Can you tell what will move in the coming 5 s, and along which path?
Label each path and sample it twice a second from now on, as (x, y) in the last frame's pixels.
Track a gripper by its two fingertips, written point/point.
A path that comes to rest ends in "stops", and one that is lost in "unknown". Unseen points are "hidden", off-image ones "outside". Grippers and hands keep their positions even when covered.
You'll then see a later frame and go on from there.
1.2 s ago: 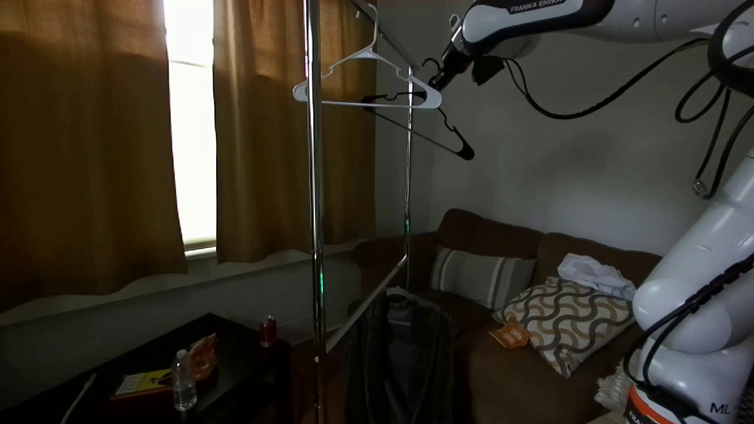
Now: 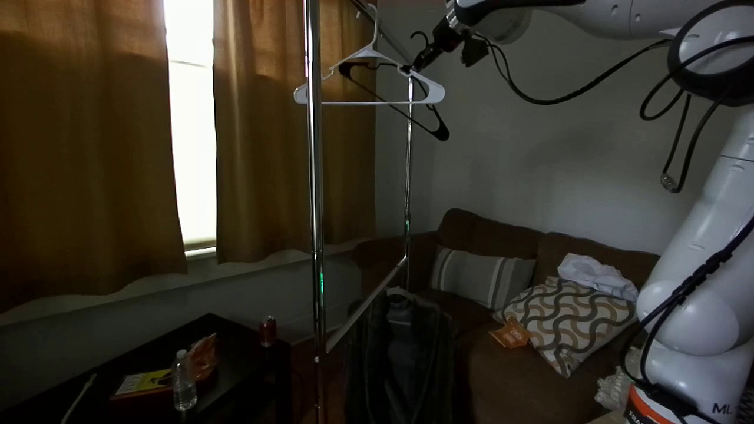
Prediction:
black clothes hanger: (398, 90) (392, 82) (388, 77) (388, 77) (391, 77) (393, 77) (385, 87) (382, 71) (379, 69) (375, 69) (372, 69)
gripper: (412, 76)/(411, 77) (405, 64)/(404, 65) (404, 64)/(403, 65) (404, 64)/(403, 65) (402, 65)/(401, 66) (408, 63)/(408, 64) (396, 75)/(396, 75) (396, 59)/(395, 60) (391, 57)/(390, 58) (387, 59)/(387, 60) (384, 60)/(383, 61)

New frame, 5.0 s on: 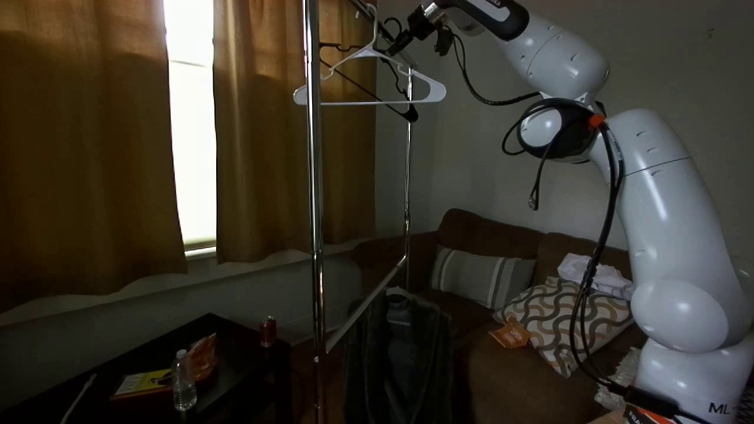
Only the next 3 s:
black clothes hanger: (372, 69) (367, 75) (374, 77) (381, 80) (384, 81) stops
gripper: (384, 60)/(383, 61) (379, 66)/(378, 66) (382, 63)/(378, 67) (389, 57)/(381, 62) (401, 46)/(395, 51) (425, 35)/(422, 40) (451, 23)/(451, 22)

